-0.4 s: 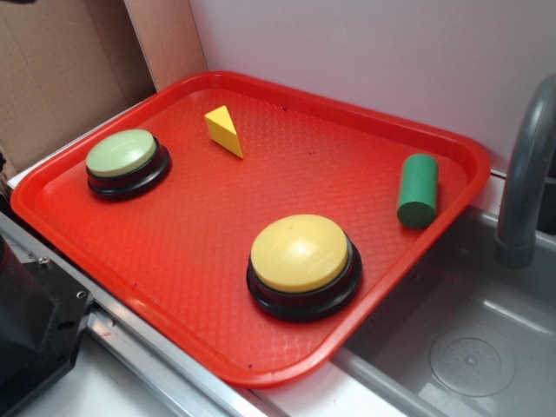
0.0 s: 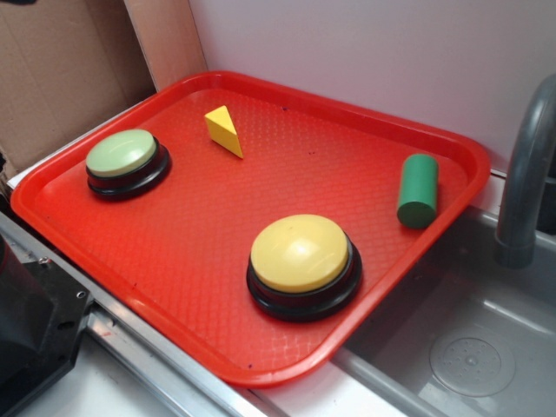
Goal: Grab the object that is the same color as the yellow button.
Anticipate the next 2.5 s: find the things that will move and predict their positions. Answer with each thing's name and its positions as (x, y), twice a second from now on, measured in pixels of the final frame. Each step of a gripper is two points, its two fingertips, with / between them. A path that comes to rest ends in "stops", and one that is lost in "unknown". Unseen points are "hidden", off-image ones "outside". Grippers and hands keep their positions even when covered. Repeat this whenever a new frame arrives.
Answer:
robot's right gripper: outside/(35, 9) (69, 30)/(143, 24) (146, 77)/(215, 63) (181, 131)/(240, 119) (207, 140)/(262, 126) (220, 139)/(252, 131)

